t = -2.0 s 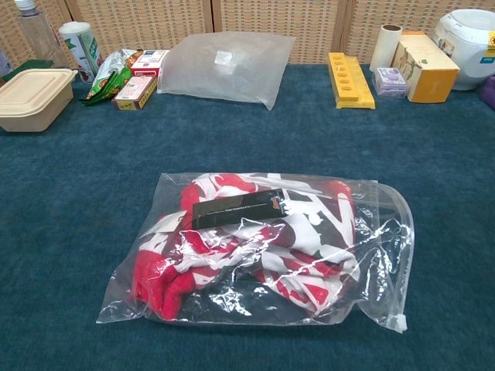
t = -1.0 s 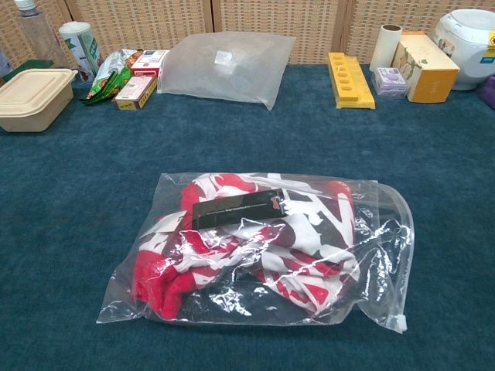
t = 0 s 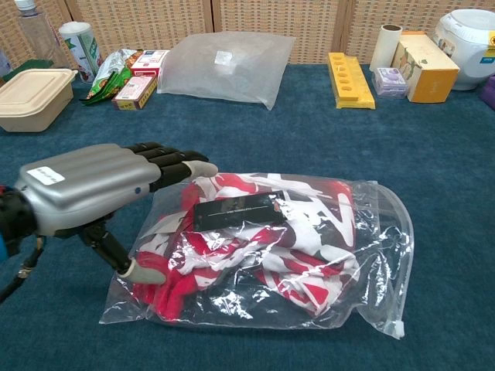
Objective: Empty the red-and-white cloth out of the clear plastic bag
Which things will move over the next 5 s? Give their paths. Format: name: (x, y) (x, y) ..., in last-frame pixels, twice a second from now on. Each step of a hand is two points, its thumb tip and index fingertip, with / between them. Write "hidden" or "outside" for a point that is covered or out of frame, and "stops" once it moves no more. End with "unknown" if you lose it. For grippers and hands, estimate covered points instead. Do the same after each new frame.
clear plastic zip bag: (268, 254) (282, 220) (283, 212) (283, 210) (283, 211) (284, 210) (276, 206) (269, 180) (281, 138) (319, 121) (353, 114)
red-and-white cloth: (252, 245) (278, 213) (280, 201) (280, 199) (280, 199) (282, 200) (276, 199) (268, 177) (277, 135) (309, 120) (339, 115)
left robot hand: (165, 279)/(217, 170) (196, 201)/(227, 118) (179, 129)/(210, 47) (185, 157)/(244, 82) (228, 180)/(302, 115) (261, 193)/(333, 145) (264, 202)/(316, 162) (264, 180)/(293, 134) (270, 138)/(286, 88) (299, 125)/(312, 71) (327, 121)/(337, 66)
right robot hand: outside outside outside outside outside outside outside outside outside (490, 104)/(484, 49) (472, 101)/(463, 42)

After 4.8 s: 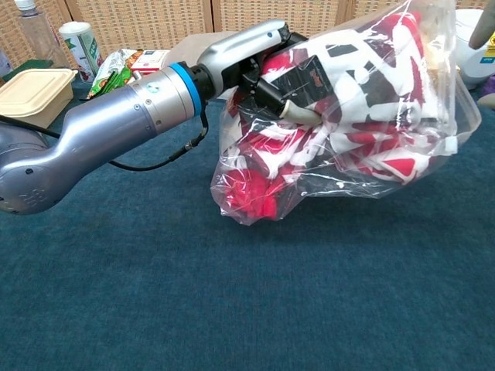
clear plastic zip bag: (346, 114) (363, 114) (370, 113) (374, 111) (381, 112) (385, 118) (389, 124) (386, 132) (382, 148) (384, 161) (387, 168)
red-and-white cloth: (333, 114) (348, 115) (354, 114) (360, 114) (367, 116) (372, 123) (377, 128) (375, 135) (376, 152) (384, 165) (387, 172)
left robot hand: (321, 121)/(331, 66) (336, 122)/(345, 67) (342, 121)/(349, 67) (346, 120)/(353, 68) (351, 120)/(357, 70) (358, 124)/(363, 74) (365, 126)/(369, 76) (362, 132)/(371, 78) (354, 148)/(377, 71) (328, 132)/(366, 39) (266, 162)/(310, 105)
right robot hand: (477, 102)/(473, 46) (465, 99)/(449, 36) (457, 99)/(432, 30) (455, 106)/(420, 26) (446, 110)/(408, 32) (435, 106)/(404, 45) (426, 95)/(406, 56) (425, 90)/(412, 62) (424, 100)/(414, 72) (432, 113)/(422, 85) (444, 125)/(434, 100)

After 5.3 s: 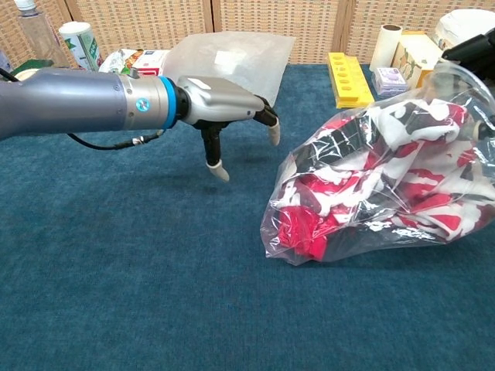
clear plastic zip bag: (388, 172) (388, 173) (384, 172) (371, 175) (317, 180) (259, 191) (195, 181) (140, 169) (154, 169) (153, 173) (153, 173)
red-and-white cloth: (388, 176) (388, 177) (385, 175) (374, 175) (321, 181) (307, 185) (370, 176) (410, 175) (410, 181) stops
left robot hand: (228, 180)/(276, 145) (264, 175)/(305, 136) (289, 179)/(314, 153) (280, 170)/(294, 153) (221, 162)/(240, 145) (163, 150)/(177, 136) (102, 135)/(112, 124) (45, 133)/(59, 108) (61, 144)/(93, 80) outside outside
right robot hand: (452, 133)/(441, 108) (453, 134)/(441, 111) (452, 134)/(440, 110) (453, 134)/(441, 108) (404, 140)/(391, 115) (406, 142)/(395, 116) (454, 122)/(447, 96) (488, 101)/(482, 76) (473, 74)/(470, 43) outside outside

